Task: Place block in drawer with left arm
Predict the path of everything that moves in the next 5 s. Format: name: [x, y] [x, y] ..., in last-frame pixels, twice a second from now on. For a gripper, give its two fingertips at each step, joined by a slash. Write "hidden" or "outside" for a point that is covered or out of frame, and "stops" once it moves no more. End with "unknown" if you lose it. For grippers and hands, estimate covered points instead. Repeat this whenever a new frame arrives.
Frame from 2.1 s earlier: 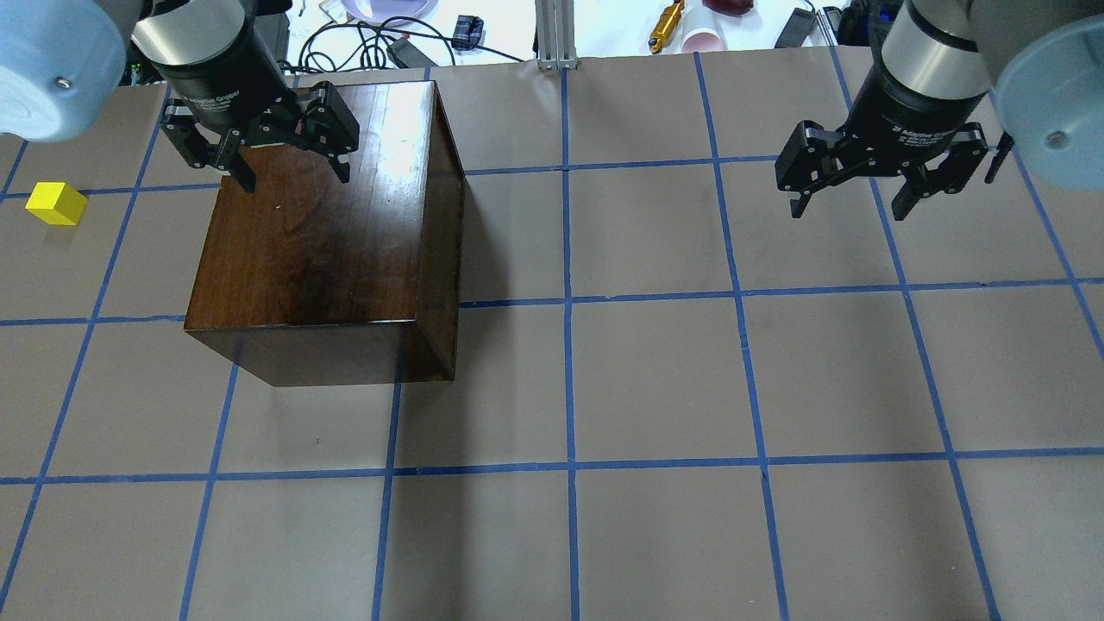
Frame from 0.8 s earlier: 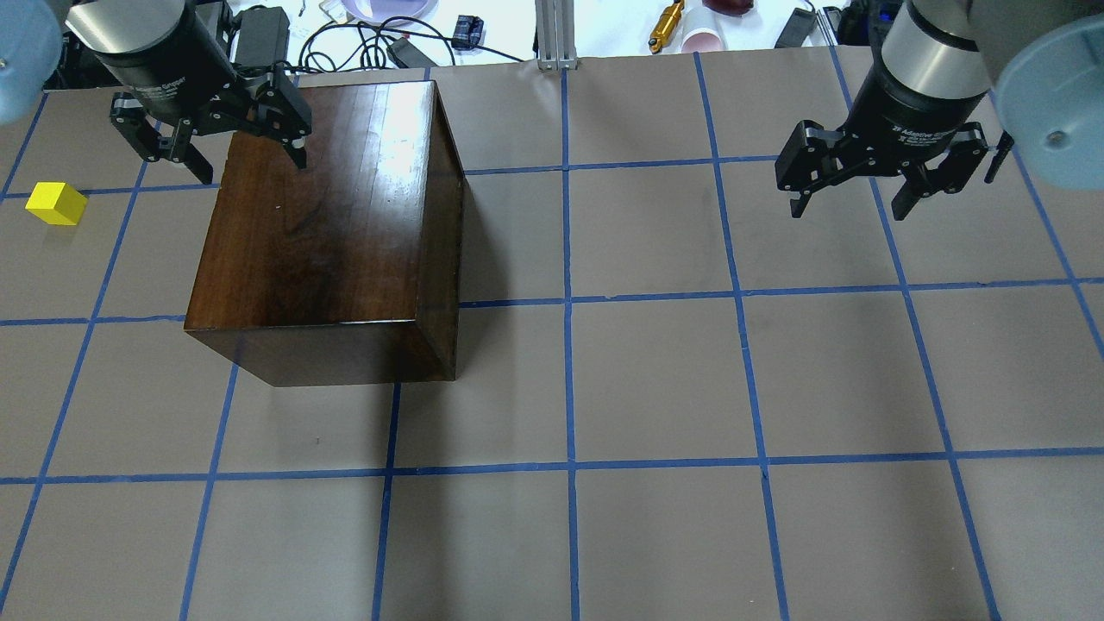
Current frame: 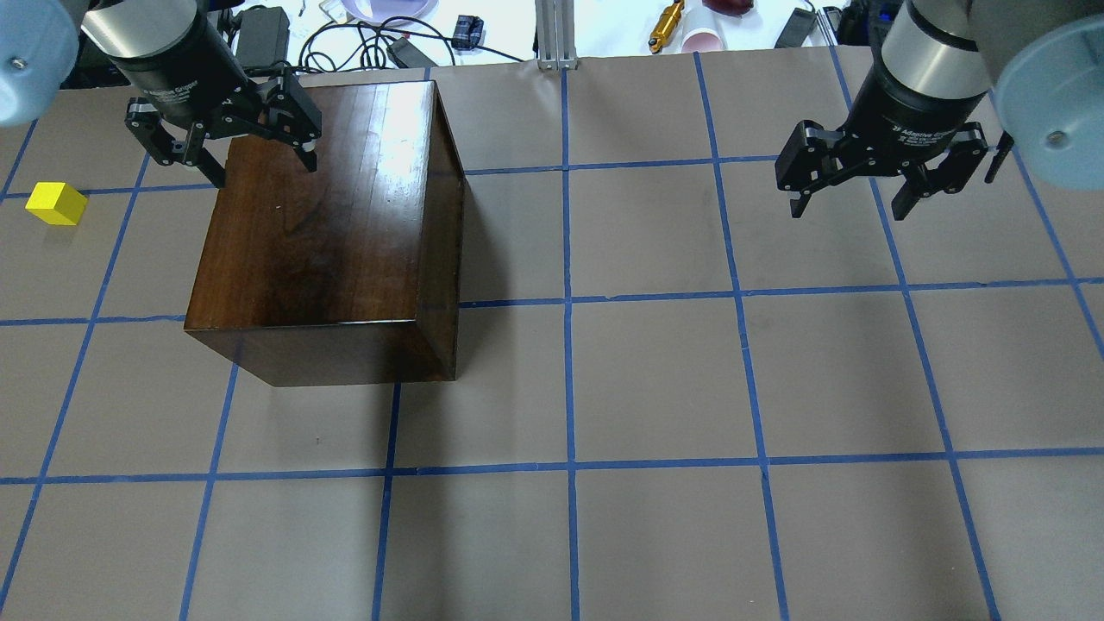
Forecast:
robot's left gripper: [226, 182]/[311, 167] [229, 181]/[314, 167] [217, 177]/[301, 165] [186, 175]/[270, 162] [159, 167]/[241, 157] [115, 164]/[193, 156] [81, 174]/[150, 166] [72, 181]/[134, 175] [99, 195]/[152, 187] [129, 212]/[177, 202] [161, 231]/[205, 218]

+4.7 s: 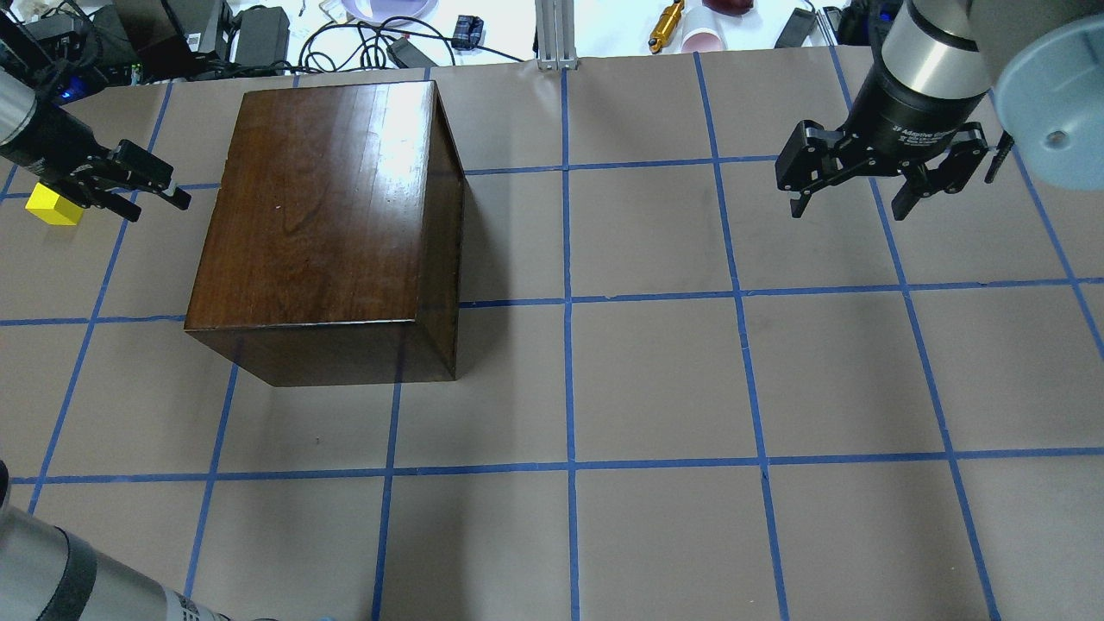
wooden drawer: hidden hidden hidden hidden hidden hidden hidden [289, 226] [280, 226] [271, 228] [264, 228]
robot's left gripper: [142, 217]/[188, 206] [168, 235]/[211, 221] [176, 241]/[218, 226] [179, 243]/[221, 226] [184, 243]/[226, 224] [185, 243]/[227, 225] [168, 237]/[213, 222] [154, 236]/[202, 225] [143, 235]/[192, 226] [132, 232]/[183, 225] [124, 229]/[176, 225]

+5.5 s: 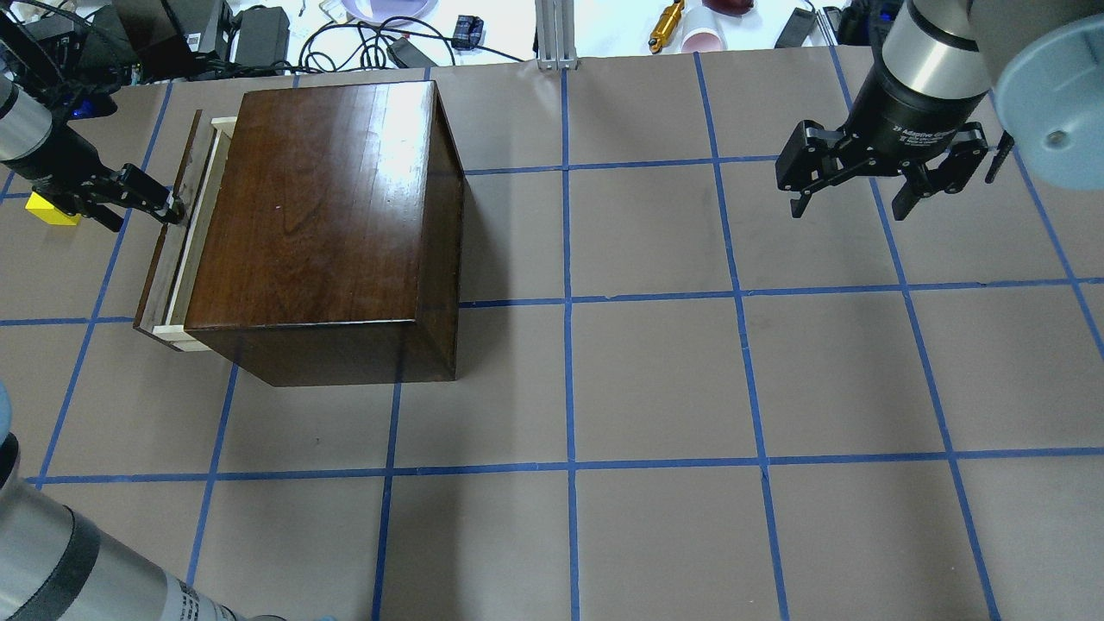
wooden drawer: [262, 228] [253, 230] [238, 231] stops
robot's left gripper: [123, 228]/[174, 225] [114, 229]/[165, 228] [99, 230]/[151, 229] [93, 225]/[146, 225] [79, 218]/[134, 219] [14, 199]/[74, 199] outside/[43, 192] outside/[29, 196] outside/[41, 198] [2, 190]/[53, 200] [26, 196]/[74, 207]

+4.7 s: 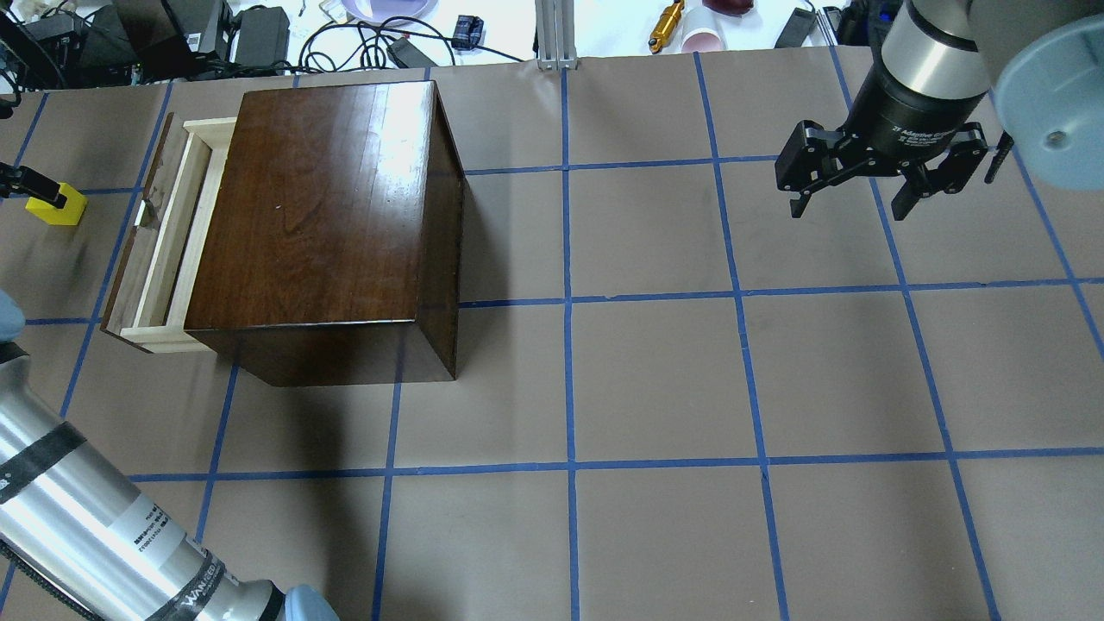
yellow block: [57, 204] [56, 203] [52, 200] [32, 181] [13, 161] [8, 139] [55, 118] [122, 127] [162, 147] [184, 168] [199, 187]
robot's left gripper: [12, 192]/[62, 203] [28, 196]/[75, 207] [41, 200]/[69, 206] [26, 184]/[54, 192] outside/[15, 165] outside/[10, 138] [27, 115]/[65, 113] [108, 126]/[147, 119] [147, 152]/[184, 144] [170, 174]/[205, 167] [182, 191]/[217, 185]

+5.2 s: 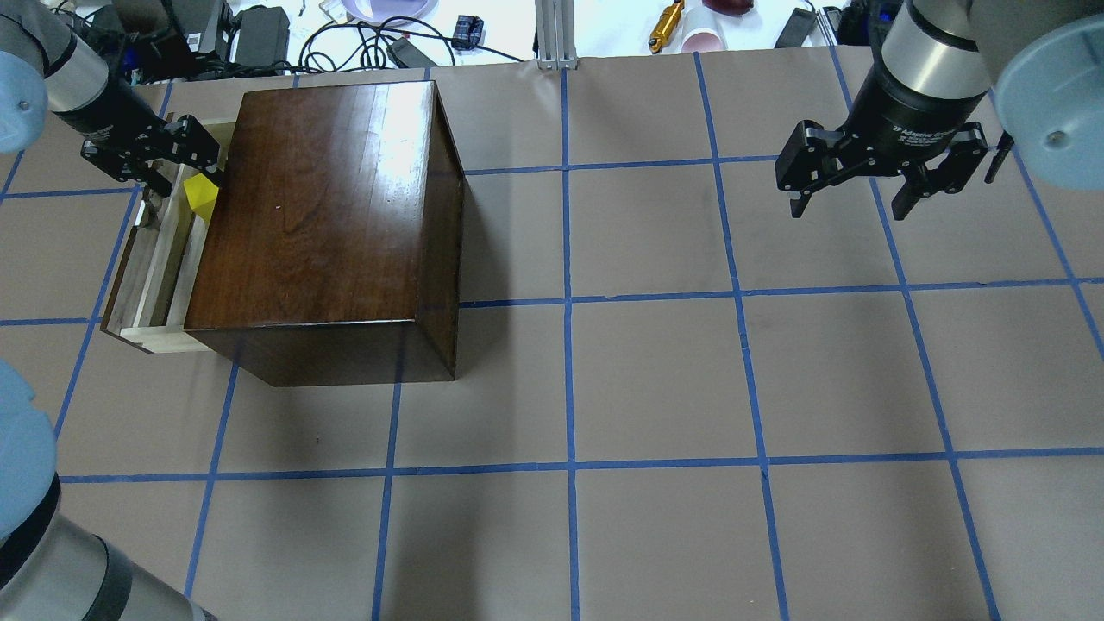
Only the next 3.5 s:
robot's left gripper: [179, 192]/[219, 185] [159, 188]/[220, 177] [119, 169]/[186, 157] [119, 151]/[194, 138] [186, 142]/[262, 132] [262, 147]/[342, 137] [256, 173]/[340, 166] [250, 190]/[336, 183]

